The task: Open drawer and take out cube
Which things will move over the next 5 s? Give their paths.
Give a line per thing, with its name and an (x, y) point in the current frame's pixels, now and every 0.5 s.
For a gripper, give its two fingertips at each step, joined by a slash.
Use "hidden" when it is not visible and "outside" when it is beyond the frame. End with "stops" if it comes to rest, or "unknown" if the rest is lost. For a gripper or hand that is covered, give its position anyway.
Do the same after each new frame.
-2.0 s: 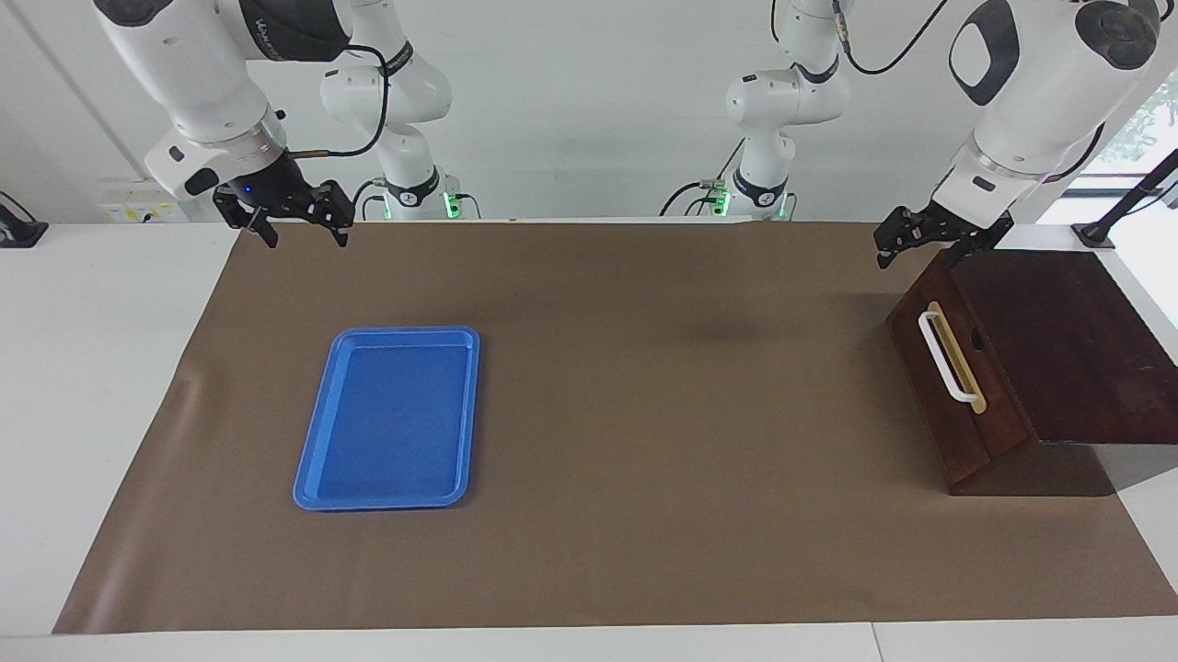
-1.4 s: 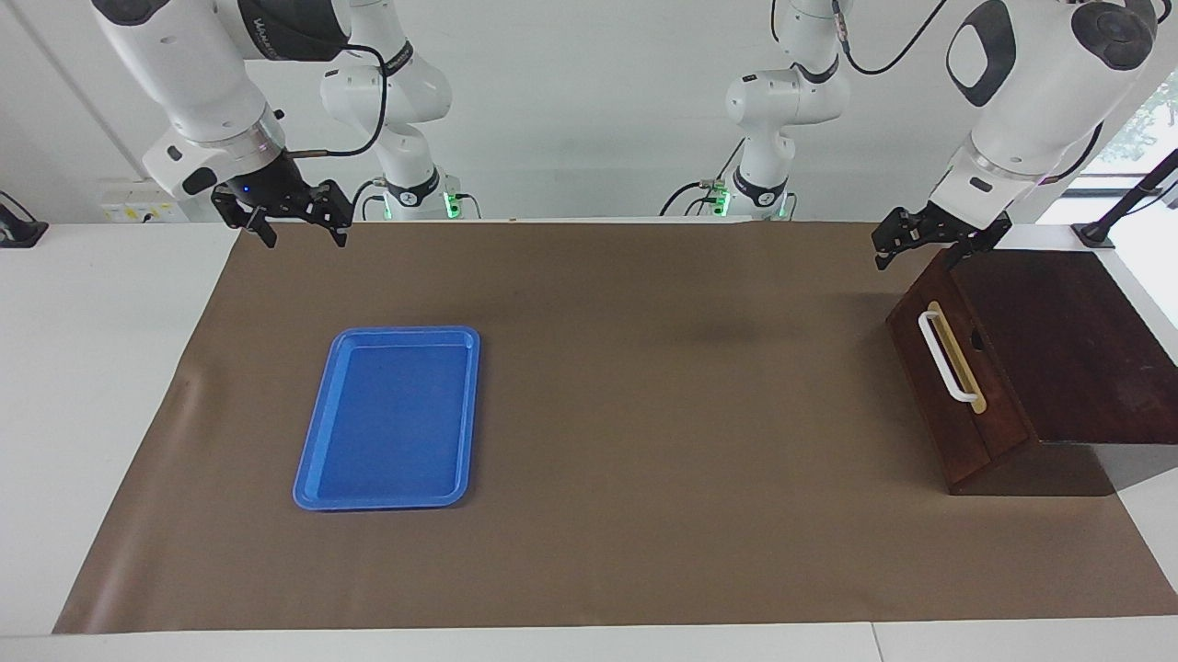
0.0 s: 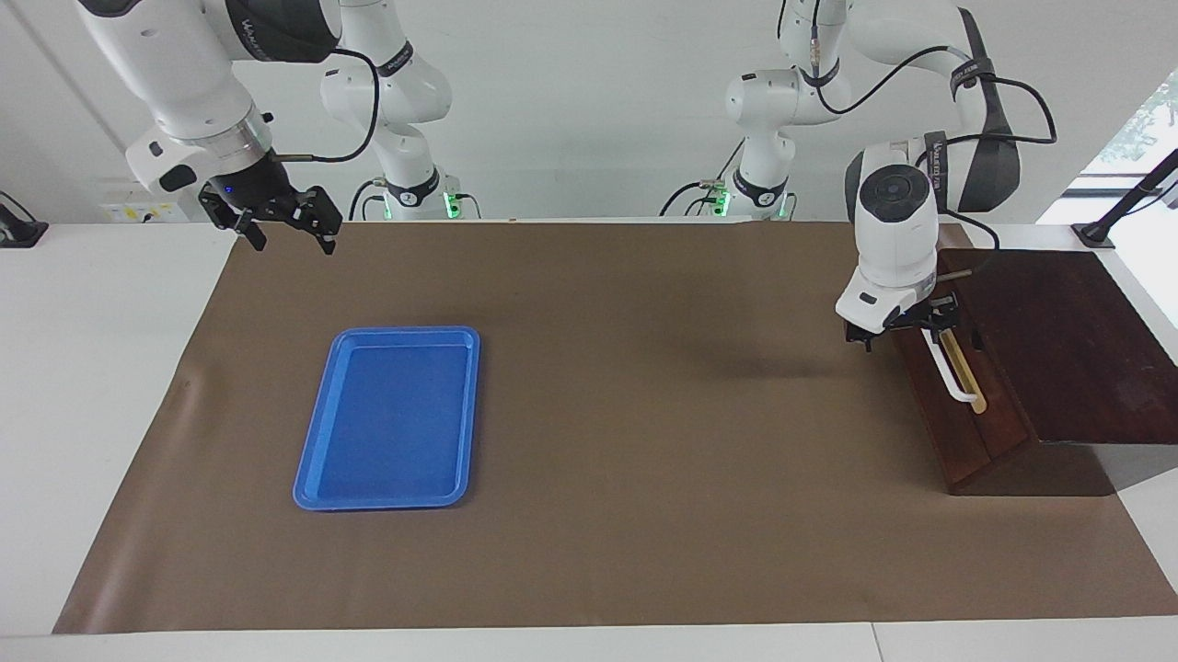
wooden drawer with white handle: (1023, 368) (1023, 368) (1023, 368) (1023, 368) (1023, 368) (1019, 368) (1013, 368) (1007, 368) (971, 370) (942, 372) (918, 373)
yellow cube: hidden hidden hidden hidden hidden hidden hidden (981, 348) (951, 348) (920, 349) (891, 353)
robot's left gripper: (872, 347)/(934, 339) (880, 362)/(940, 355) (881, 365)/(942, 358) (883, 365)/(943, 358) (888, 364)/(948, 356) (890, 364)/(950, 356) (887, 373)/(946, 362) (867, 384)/(923, 368) (825, 391)/(878, 372) (801, 393)/(853, 374) (750, 391)/(799, 373)
robot's right gripper: (264, 246)/(328, 249) (273, 237)/(327, 258) (327, 236)/(352, 276) (406, 267)/(408, 317) (484, 307)/(480, 360) (535, 325)/(540, 375) (540, 325)/(546, 375) (550, 321)/(560, 370) (559, 329)/(566, 378) stops

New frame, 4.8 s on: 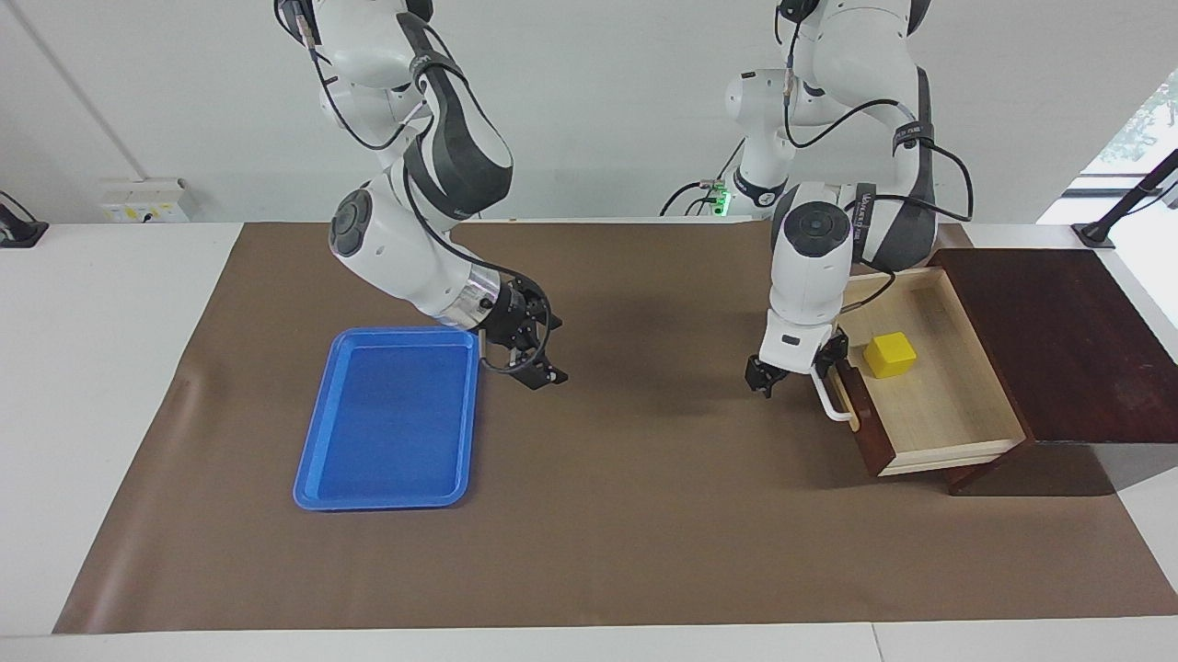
robot's left gripper: (768, 394)/(818, 375) (745, 387)/(795, 367) (853, 364)/(888, 327) (976, 370)/(967, 321) (946, 375)/(924, 326) (910, 370)/(891, 322) (911, 365)/(889, 318) (915, 368)/(890, 322) (918, 365)/(899, 337) (919, 367)/(900, 341) (938, 356)/(918, 329)

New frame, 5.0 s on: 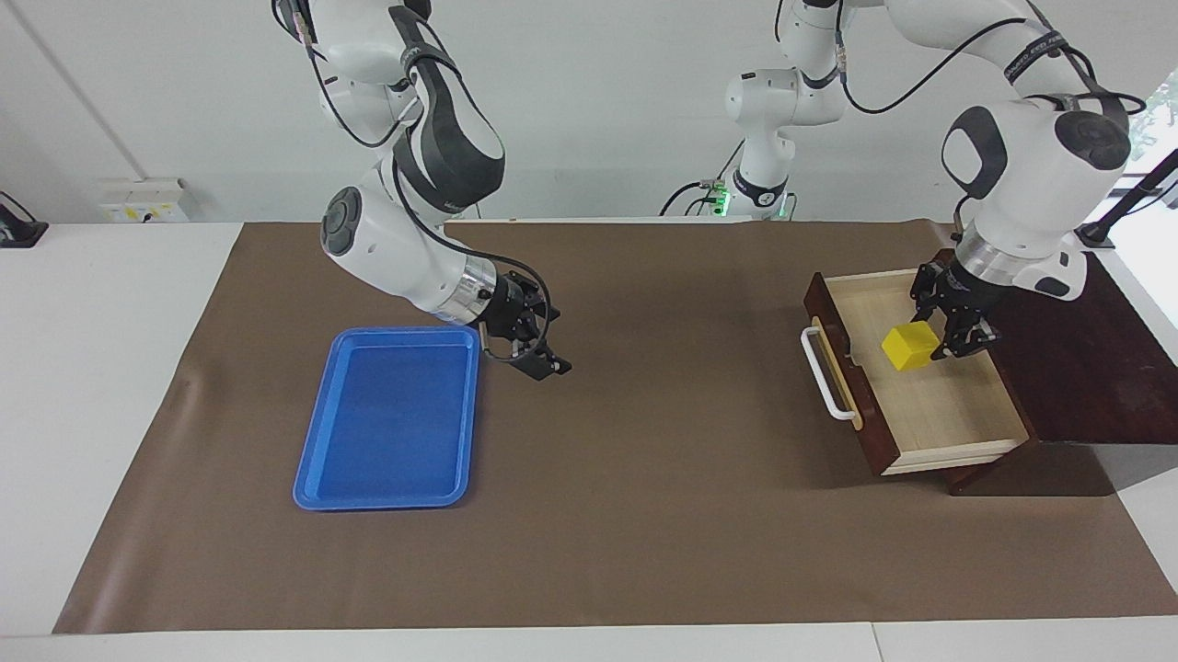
yellow cube: (909, 346) (838, 339) (729, 338) (691, 347) (669, 341) (666, 338) (665, 337) (665, 335) (665, 335) (662, 336) (623, 349)
robot's left gripper: (939, 355)/(919, 328) (873, 348)/(853, 320) (753, 348)/(737, 321) (714, 356)/(697, 330) (694, 351)/(681, 325) (687, 349)/(677, 323) (687, 349)/(677, 323) (687, 347)/(678, 321) (687, 346)/(677, 320) (689, 349)/(677, 316) (716, 361)/(695, 315)
robot's right gripper: (556, 320)/(566, 368) (561, 315)/(573, 362) (594, 303)/(608, 350) (623, 312)/(636, 359) (635, 315)/(646, 362) (636, 317)/(646, 364) (645, 316)/(654, 363) (655, 323)/(663, 361) (657, 332)/(663, 359) (655, 333)/(660, 360) (643, 340)/(647, 369)

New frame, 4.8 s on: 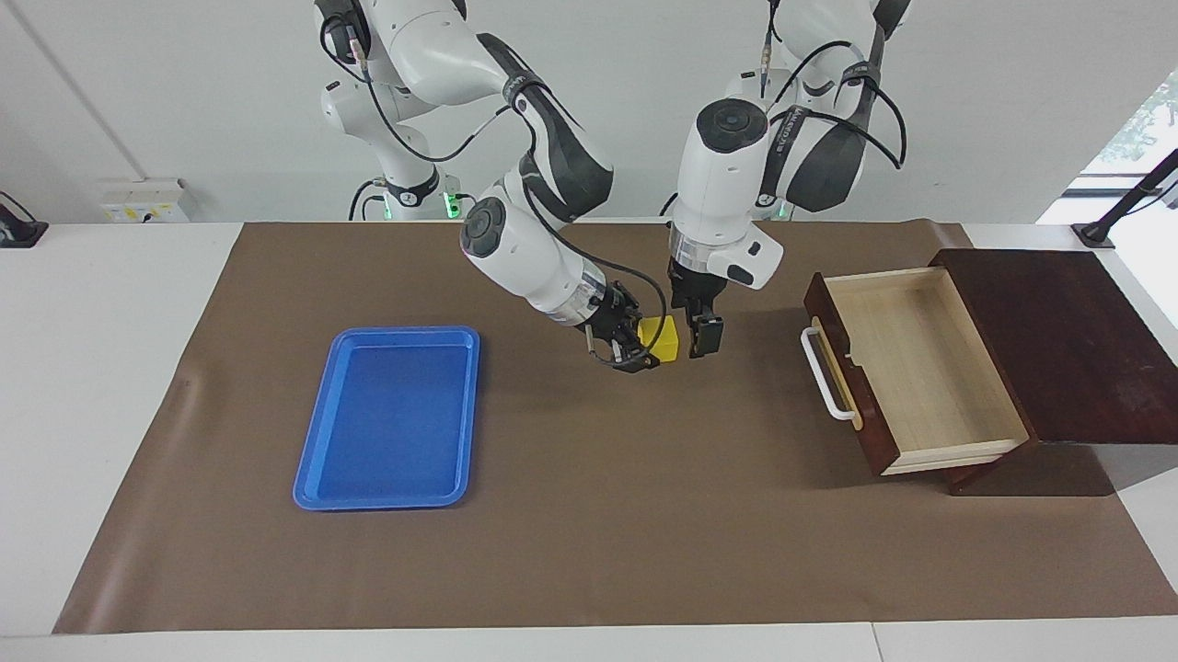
wooden drawer with white handle: (917, 373) (917, 373) (917, 373) (921, 375) (938, 376) (970, 374) (1009, 373) (1023, 372) stops
yellow cube: (657, 338) (566, 367) (476, 391) (413, 399) (391, 399) stops
robot's left gripper: (698, 355)/(680, 309) (799, 381)/(769, 335) (839, 380)/(812, 333) (851, 379)/(825, 332) (876, 379)/(853, 331) (908, 378)/(885, 330) (967, 373)/(943, 325) (981, 371)/(959, 323) (967, 356)/(949, 308) (894, 298)/(924, 263) (881, 271)/(935, 262)
robot's right gripper: (650, 336)/(654, 364) (593, 359)/(597, 388) (470, 390)/(470, 420) (405, 395)/(403, 423) (396, 396)/(393, 422) (396, 394)/(392, 421) (395, 378)/(390, 423) (371, 322)/(376, 365) (338, 261)/(368, 290) (302, 259)/(358, 262) (264, 266)/(329, 265)

